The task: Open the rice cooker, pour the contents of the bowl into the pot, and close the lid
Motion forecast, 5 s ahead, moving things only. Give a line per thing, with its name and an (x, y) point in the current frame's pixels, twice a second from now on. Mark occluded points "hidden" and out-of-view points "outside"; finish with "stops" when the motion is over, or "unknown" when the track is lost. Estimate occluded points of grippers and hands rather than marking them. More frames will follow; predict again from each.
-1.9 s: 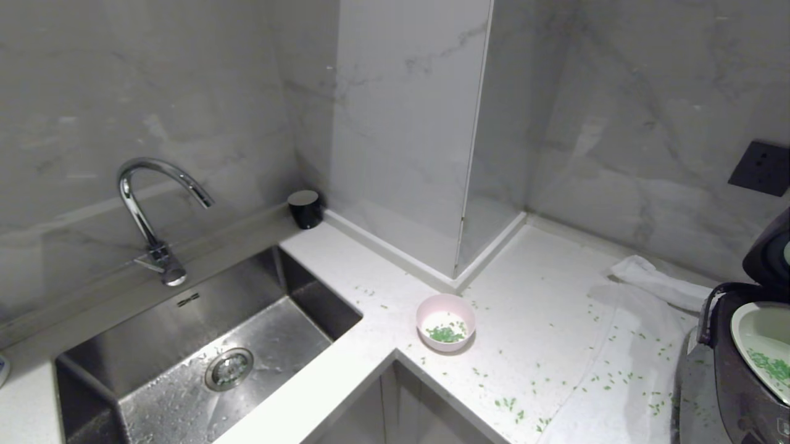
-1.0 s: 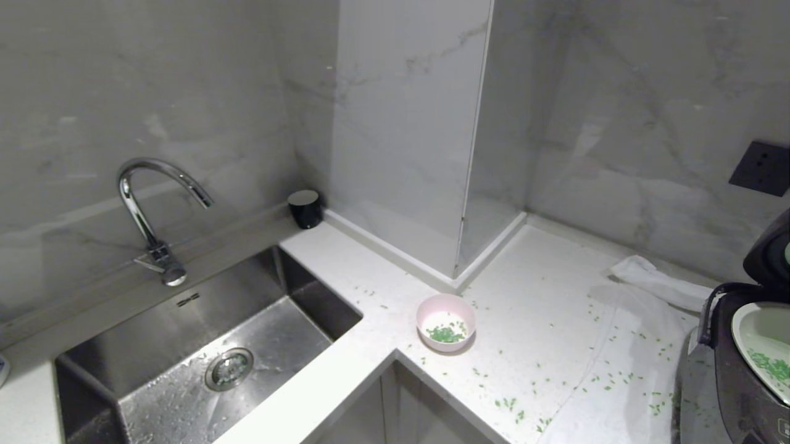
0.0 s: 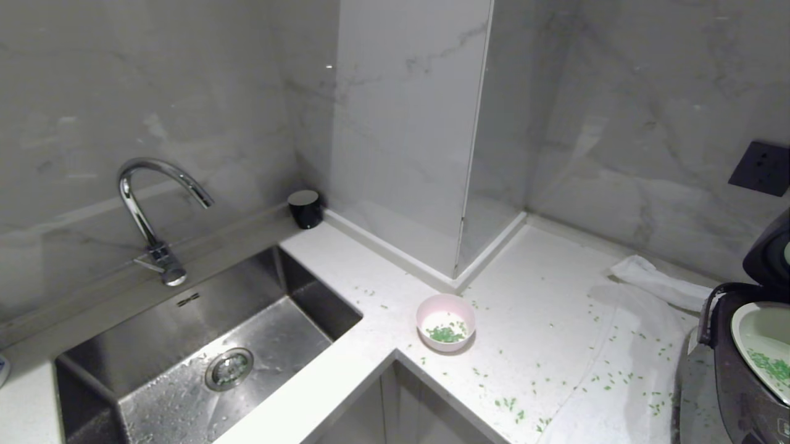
robot's left gripper: outside outside outside outside outside outside (8, 396) (104, 307) (136, 287) (145, 274) (140, 265)

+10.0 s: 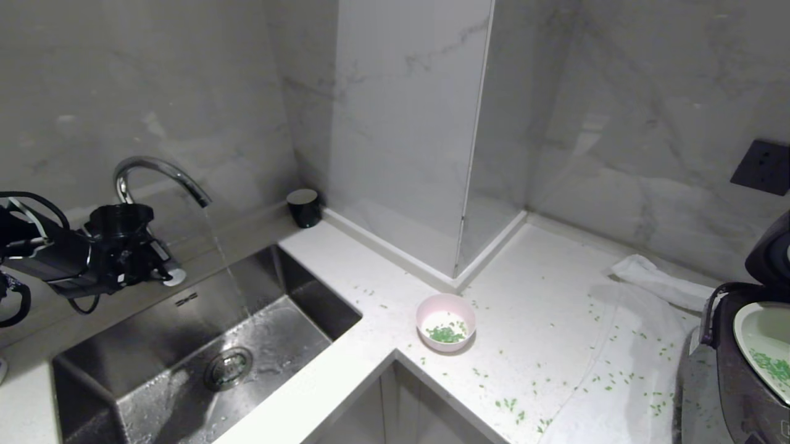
robot's left gripper: (135, 265) (137, 266) (136, 266) (136, 266) (136, 263) (135, 273) (146, 282) (119, 281) (17, 307) outside outside

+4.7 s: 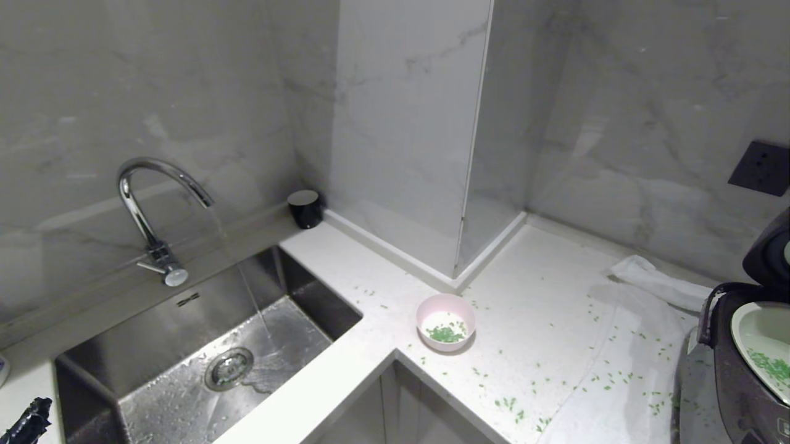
robot's right gripper: outside outside outside outside outside outside outside outside outside (686, 311) (593, 338)

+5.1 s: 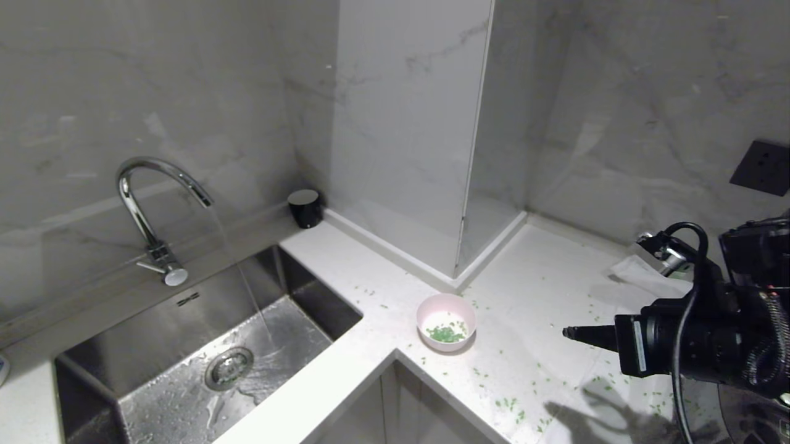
pink bowl with green grains: (446, 323) (446, 323) (446, 323) (446, 323) (446, 323) (446, 323) (438, 324) (431, 325) stops
robot's right gripper: (587, 336) (547, 327) (536, 329) (517, 302) (511, 315) (495, 318) (475, 312) (467, 311) (481, 299) (549, 234) (759, 215)

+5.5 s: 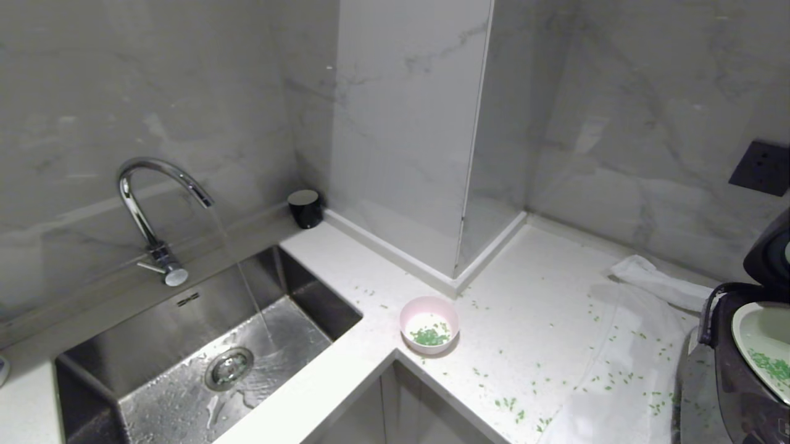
robot's left gripper: outside outside outside outside (93, 343) (260, 262) (345, 262) (379, 274) (396, 289) (398, 310) (402, 316)

